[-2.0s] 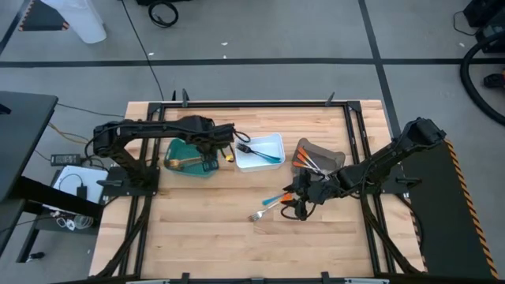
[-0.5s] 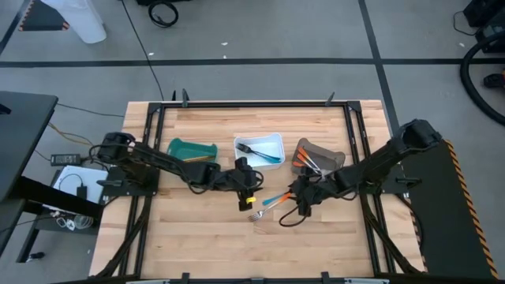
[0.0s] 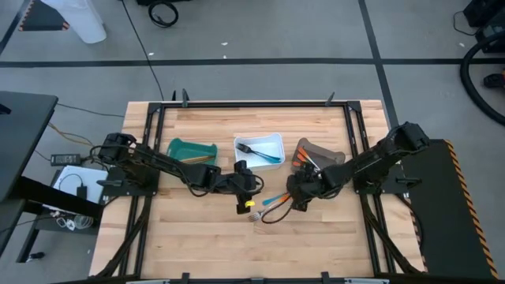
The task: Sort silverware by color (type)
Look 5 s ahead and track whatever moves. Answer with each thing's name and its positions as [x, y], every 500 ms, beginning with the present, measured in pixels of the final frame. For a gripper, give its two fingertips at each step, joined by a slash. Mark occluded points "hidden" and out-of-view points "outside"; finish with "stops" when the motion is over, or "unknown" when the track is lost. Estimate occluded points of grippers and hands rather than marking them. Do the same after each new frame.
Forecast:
teal-handled fork: [280, 196] [280, 196] [281, 195] [281, 194] [282, 193] [275, 193] [271, 192] [270, 191] [269, 191] [269, 189] [269, 184]
robot's left gripper: [260, 184]/[261, 191] [257, 184]/[257, 192] [256, 184]/[257, 192] [256, 185]/[258, 191] [257, 183]/[258, 193] [257, 184]/[256, 194] [254, 186]/[253, 197] stops
robot's right gripper: [290, 192]/[292, 182] [303, 194]/[299, 186] [301, 187]/[297, 182] [296, 187]/[296, 187] [291, 191]/[291, 191] [284, 201]/[284, 201] [281, 199]/[281, 198] [280, 199]/[280, 199] [281, 201]/[281, 200] [280, 198]/[279, 192] [283, 190]/[284, 178]

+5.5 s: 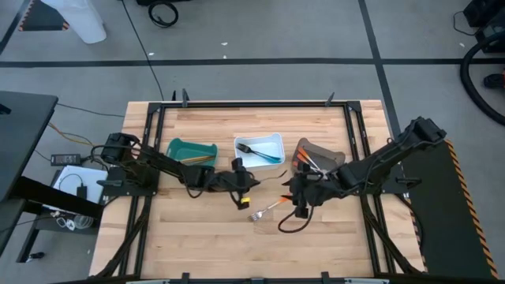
teal-handled fork: [268, 178] [271, 166] [273, 164] [274, 165] [275, 168] [275, 173] [275, 178] [275, 182] [275, 183] [275, 182] [276, 179]
robot's left gripper: [259, 183]/[259, 183] [267, 168]/[267, 169] [268, 166]/[269, 167] [272, 170]/[273, 170] [273, 169]/[273, 169] [272, 166]/[273, 170] [266, 171]/[268, 181] [270, 175]/[272, 184] [275, 174]/[276, 183] [277, 173]/[278, 178] [277, 176]/[277, 176]
robot's right gripper: [282, 196]/[283, 185] [272, 187]/[274, 177] [268, 170]/[272, 161] [266, 172]/[267, 162] [266, 168]/[266, 165] [265, 166]/[265, 166] [267, 175]/[267, 175] [273, 188]/[273, 187] [273, 190]/[273, 189] [272, 181]/[272, 181] [273, 180]/[273, 177]

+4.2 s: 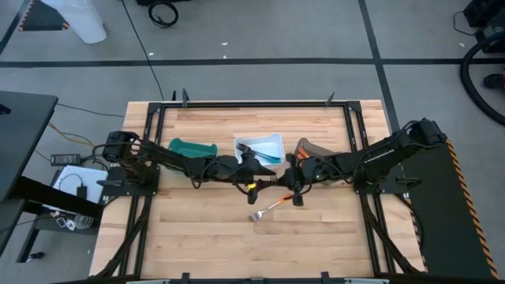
teal-handled fork: [275, 184] [276, 181] [277, 177] [275, 171] [273, 165] [275, 174] [275, 174] [276, 174] [274, 167] [266, 157] [260, 155]
robot's left gripper: [276, 174]/[277, 183] [277, 175]/[277, 176] [276, 177]/[276, 178] [267, 172]/[267, 172] [265, 167]/[265, 167] [266, 176]/[266, 177] [267, 175]/[267, 177] [263, 180]/[263, 188] [256, 193]/[256, 200] [244, 200]/[245, 207] [233, 204]/[234, 212]
robot's right gripper: [272, 185]/[272, 185] [272, 181]/[272, 180] [274, 180]/[274, 173] [276, 177]/[278, 166] [270, 170]/[273, 161] [267, 174]/[268, 168] [271, 174]/[271, 174] [271, 175]/[271, 174] [269, 168]/[269, 168] [265, 158]/[266, 157] [262, 154]/[262, 154]

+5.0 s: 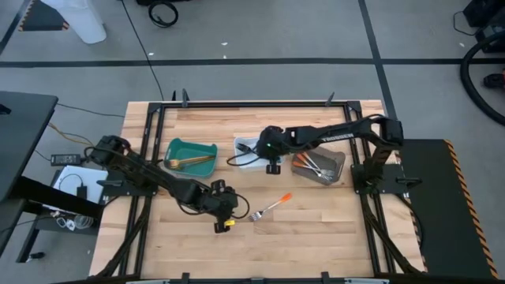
robot's right gripper: [262, 154]/[262, 154] [266, 158]/[266, 156] [262, 156]/[262, 152] [256, 168]/[255, 164] [252, 193]/[251, 187] [255, 207]/[253, 198] [263, 212]/[260, 202] [265, 213]/[263, 204] [269, 211]/[266, 203] [274, 211]/[272, 204] [275, 207]/[275, 207]

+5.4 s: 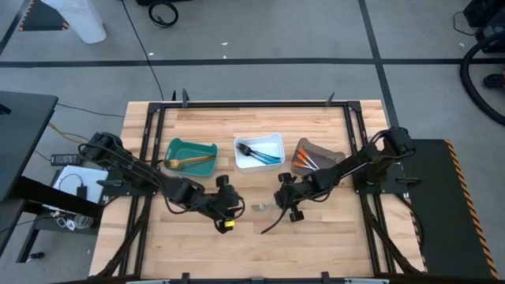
robot's left gripper: [242, 199]/[243, 207] [246, 202]/[247, 210] [260, 201]/[261, 211] [260, 199]/[260, 208] [258, 207]/[258, 209] [259, 207]/[259, 207] [264, 207]/[263, 207] [264, 205]/[264, 206] [263, 197]/[263, 206] [250, 201]/[250, 209] [248, 201]/[247, 209]
robot's right gripper: [278, 203]/[278, 203] [277, 202]/[277, 202] [276, 201]/[276, 201] [274, 202]/[274, 202] [274, 203]/[274, 203] [272, 201]/[271, 195] [279, 203]/[278, 196] [280, 202]/[279, 201] [290, 200]/[290, 199] [300, 189]/[300, 189] [311, 173]/[311, 173]

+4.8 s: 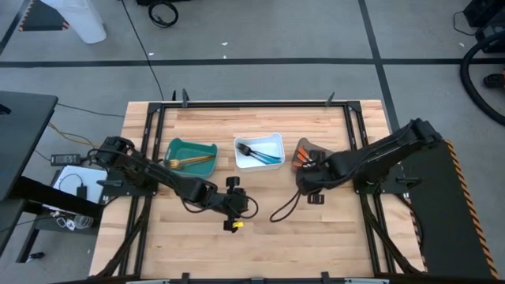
robot's left gripper: [248, 201]/[248, 209] [247, 201]/[247, 209] [247, 201]/[247, 209] [247, 201]/[247, 209] [247, 200]/[246, 209] [242, 197]/[241, 205] [229, 185]/[230, 193] [218, 176]/[219, 184] [209, 166]/[210, 174] [201, 162]/[202, 168] [199, 168]/[199, 172]
robot's right gripper: [305, 179]/[305, 179] [317, 167]/[317, 166] [322, 163]/[322, 163] [319, 163]/[319, 163] [317, 164]/[318, 163] [312, 163]/[316, 159] [308, 158]/[311, 153] [308, 157]/[310, 152] [305, 157]/[306, 153] [313, 149]/[313, 146] [316, 151]/[316, 148]

